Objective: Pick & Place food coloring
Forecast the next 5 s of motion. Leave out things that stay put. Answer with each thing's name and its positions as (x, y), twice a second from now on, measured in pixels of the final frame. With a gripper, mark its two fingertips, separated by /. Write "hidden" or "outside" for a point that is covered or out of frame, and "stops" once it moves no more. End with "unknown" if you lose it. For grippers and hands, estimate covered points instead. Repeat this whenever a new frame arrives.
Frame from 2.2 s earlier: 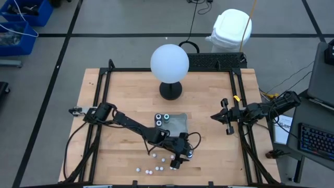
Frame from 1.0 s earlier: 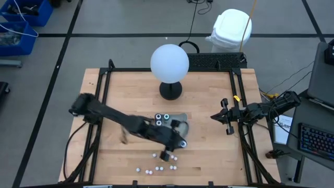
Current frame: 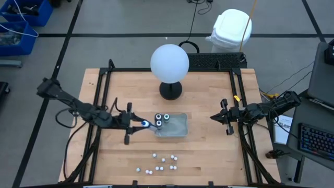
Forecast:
large blue food coloring bottle: (150, 126) (156, 126) (163, 126) (168, 127) stops
robot's left gripper: (149, 121)/(148, 126) (165, 120)/(166, 125) (170, 121)/(171, 125) (168, 122)/(169, 126) (169, 124)/(170, 128) (170, 124)/(171, 133) (163, 125)/(162, 135) (141, 124)/(141, 126) (142, 118)/(142, 118) (146, 117)/(146, 117) (145, 119)/(145, 120)
robot's right gripper: (211, 117)/(211, 117) (210, 115)/(210, 115) (210, 115)/(210, 115) (210, 115)/(210, 115) (210, 115)/(210, 115) (210, 115)/(210, 115) (210, 116)/(210, 116) (209, 109)/(209, 109) (204, 111)/(204, 111) (181, 119)/(181, 116) (169, 131)/(170, 123)

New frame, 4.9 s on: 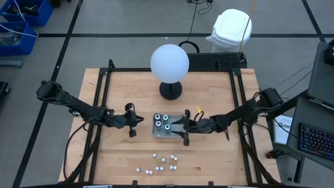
robot's right gripper: (170, 130)/(171, 123) (167, 129)/(169, 122) (168, 129)/(169, 122) (167, 130)/(168, 123) (166, 130)/(168, 123) (166, 129)/(167, 122) (166, 129)/(167, 122) (165, 130)/(166, 122) (161, 125)/(163, 118) (166, 127)/(169, 120) (166, 130)/(168, 123)

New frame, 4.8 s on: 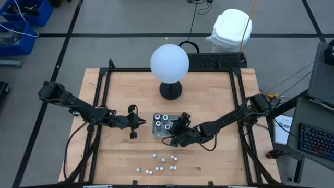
robot's left gripper: (147, 121)/(147, 122) (147, 121)/(147, 122) (147, 122)/(147, 123) (151, 123)/(151, 125) (155, 125)/(155, 126) (155, 124)/(155, 125) (155, 124)/(155, 125) (155, 124)/(155, 125) (155, 125)/(155, 126) (148, 127)/(147, 128) (144, 134)/(144, 135)
robot's right gripper: (167, 128)/(170, 121) (165, 129)/(167, 122) (165, 129)/(167, 122) (166, 129)/(168, 121) (166, 129)/(168, 122) (166, 127)/(167, 124) (165, 126)/(166, 122) (164, 126)/(166, 120) (172, 120)/(174, 112) (198, 112)/(198, 111) (201, 110)/(201, 110)

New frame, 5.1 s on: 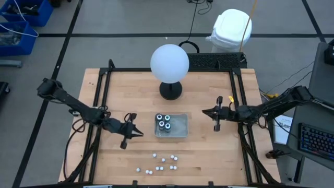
robot's right gripper: (202, 110)/(202, 110) (199, 115)/(199, 115) (184, 150)/(184, 150) (174, 166)/(174, 166) (172, 170)/(172, 166) (177, 164)/(178, 158) (176, 161)/(177, 156) (175, 159)/(176, 154) (175, 161)/(176, 155) (174, 161)/(175, 156) (173, 160)/(174, 155)

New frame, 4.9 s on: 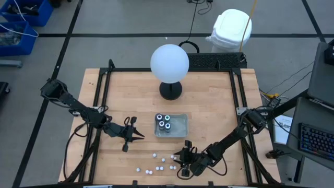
small white-capped bottle: (175, 159) (175, 158) (177, 152) (179, 145) (180, 137) (178, 125) (176, 123) (176, 123) (179, 126) (181, 131) (177, 134)
robot's left gripper: (145, 137)/(145, 139) (146, 136)/(145, 138) (146, 136)/(145, 138) (146, 136)/(145, 138) (146, 136)/(145, 138) (146, 136)/(145, 138) (146, 136)/(145, 138) (146, 136)/(145, 138) (146, 136)/(145, 138) (146, 137)/(146, 138) (142, 146)/(142, 146)
robot's right gripper: (173, 160)/(174, 155) (173, 160)/(174, 154) (173, 159)/(173, 155) (173, 158)/(173, 157) (177, 131)/(178, 129) (176, 121)/(177, 120) (174, 122)/(174, 120) (174, 122)/(174, 120) (175, 122)/(176, 118) (183, 118)/(184, 114) (197, 123)/(197, 123)

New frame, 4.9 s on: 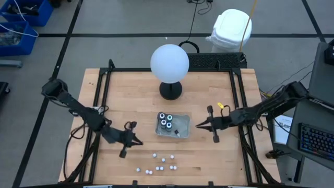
small white-capped bottle: (154, 156) hidden hidden hidden hidden (160, 161) stops
robot's left gripper: (144, 145)/(144, 145) (147, 151)/(147, 152) (156, 156)/(154, 162) (155, 151)/(153, 157) (145, 152)/(144, 158) (142, 166)/(142, 173) (138, 166)/(138, 173) stops
robot's right gripper: (195, 126)/(195, 125) (199, 117)/(199, 117) stops

